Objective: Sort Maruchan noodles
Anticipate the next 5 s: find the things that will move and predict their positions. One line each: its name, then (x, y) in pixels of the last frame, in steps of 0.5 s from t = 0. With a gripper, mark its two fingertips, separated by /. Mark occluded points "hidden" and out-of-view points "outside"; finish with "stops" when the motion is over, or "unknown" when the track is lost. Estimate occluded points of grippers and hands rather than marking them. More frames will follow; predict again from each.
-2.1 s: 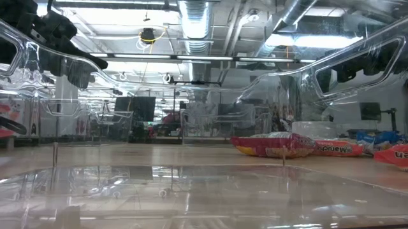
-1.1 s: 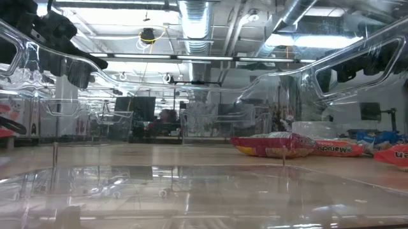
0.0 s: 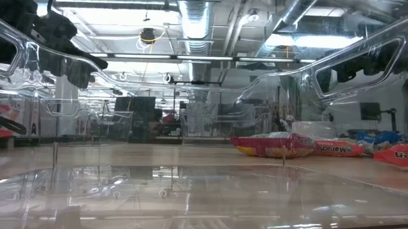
robot's right gripper: (325, 58)/(317, 63) (325, 58)/(317, 63) (324, 56)/(317, 61) (331, 11)/(323, 20) outside/(328, 8) (307, 13)/(305, 23) (287, 22)/(288, 34) (310, 72)/(312, 85) (294, 107)/(292, 109) (287, 133)/(276, 124) (285, 159)/(275, 144)

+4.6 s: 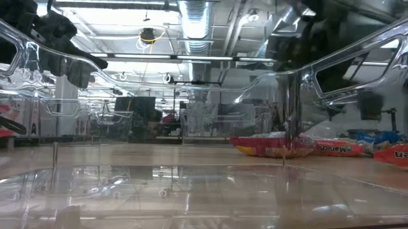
maroon and yellow noodle packet: (274, 145) (276, 138) (278, 131) (255, 115) (232, 99) (225, 121) (220, 139) stops
robot's left gripper: (106, 66)/(106, 66) (106, 66)/(106, 66) (106, 66)/(106, 66) (106, 66)/(106, 66) (106, 66)/(106, 66) (106, 66)/(106, 66) (107, 66)/(107, 66) (105, 26)/(102, 21) (36, 29)/outside outside outside
robot's right gripper: (283, 140)/(272, 128) (283, 157)/(275, 144) (274, 108)/(274, 108) (232, 26)/(233, 26) (223, 63)/(223, 63) (220, 96)/(221, 96) (232, 64)/(238, 67) (273, 17)/(273, 29) (277, 7)/(276, 21) stops

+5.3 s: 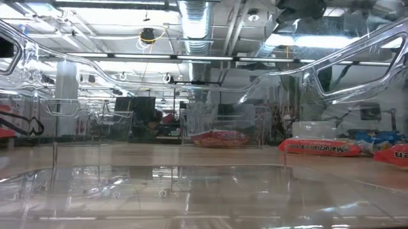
maroon and yellow noodle packet: hidden hidden (138, 28) (227, 41) (228, 92) (229, 111) (227, 119) (223, 120) stops
robot's left gripper: outside outside (166, 2)/(166, 2) (226, 18)/(226, 18) (231, 69)/(231, 69) (228, 76)/(230, 76) (211, 38)/(217, 32) (173, 21)/(170, 5) outside outside outside
robot's right gripper: (277, 8)/(276, 21) (277, 8)/(276, 21) (276, 7)/(276, 21) (276, 7)/(275, 20) (276, 7)/(275, 20) (276, 7)/(275, 20) (275, 6)/(274, 19) (270, 13)/(272, 25) (284, 18)/(287, 35) outside outside

